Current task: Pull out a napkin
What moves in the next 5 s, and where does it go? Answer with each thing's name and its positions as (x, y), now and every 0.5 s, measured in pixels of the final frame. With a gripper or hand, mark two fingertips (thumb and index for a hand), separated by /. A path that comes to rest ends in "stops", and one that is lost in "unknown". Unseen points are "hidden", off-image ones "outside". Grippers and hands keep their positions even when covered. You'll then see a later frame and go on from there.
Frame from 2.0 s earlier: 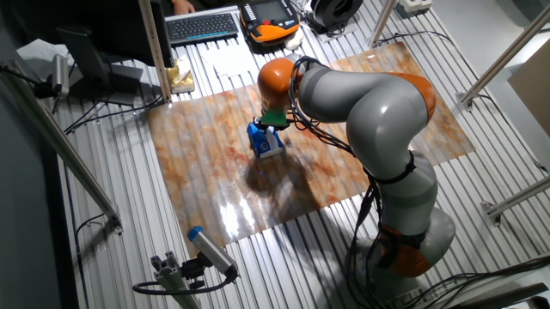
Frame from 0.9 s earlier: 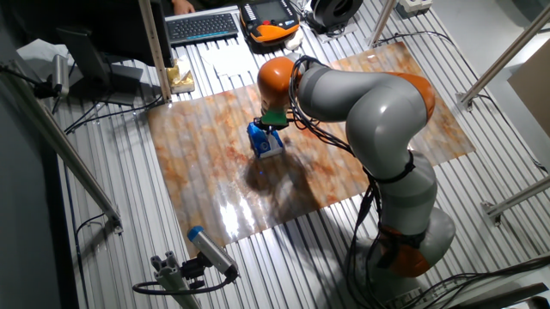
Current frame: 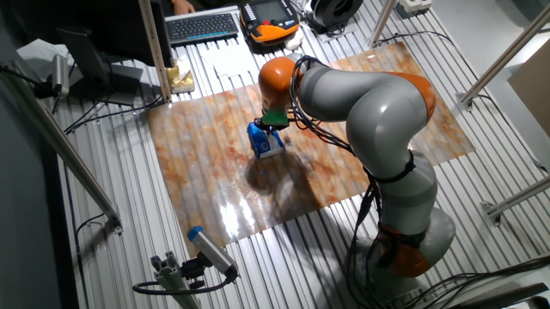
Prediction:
gripper: (268, 132)/(270, 132) (268, 132)/(270, 132) (268, 131)/(270, 132) (268, 131)/(270, 132) (268, 131)/(271, 131) (268, 131)/(271, 131) (269, 131)/(270, 131) (270, 131)/(270, 131) (270, 130)/(270, 130) (272, 125)/(272, 125) (273, 122)/(273, 122)

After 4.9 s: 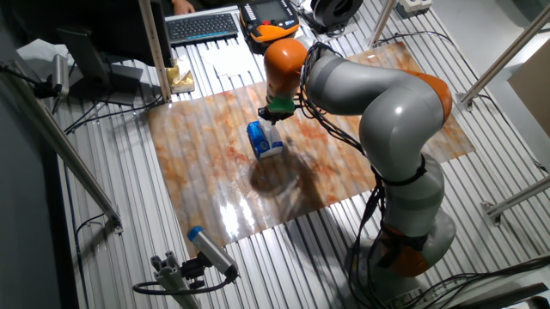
white paper napkin: (270, 133) (269, 129) (269, 125) (271, 123) (273, 121) (278, 119) (285, 118) (289, 118) stops
gripper: (273, 122)/(273, 122) (274, 117)/(274, 117) (276, 110)/(276, 110) (279, 107)/(279, 107) (281, 105)/(281, 105) (285, 103)/(285, 103) (290, 101)/(290, 101) (294, 102)/(294, 102) (295, 101)/(295, 101) (296, 102)/(296, 102) (292, 102)/(299, 102)

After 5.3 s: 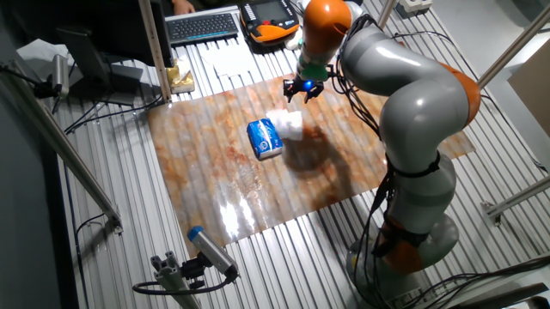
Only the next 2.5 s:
human hand: (193, 11)/(187, 14) (193, 11)/(187, 14) (191, 11)/(184, 14) (189, 8)/(183, 11) (187, 5)/(181, 7) (185, 2)/(179, 3)

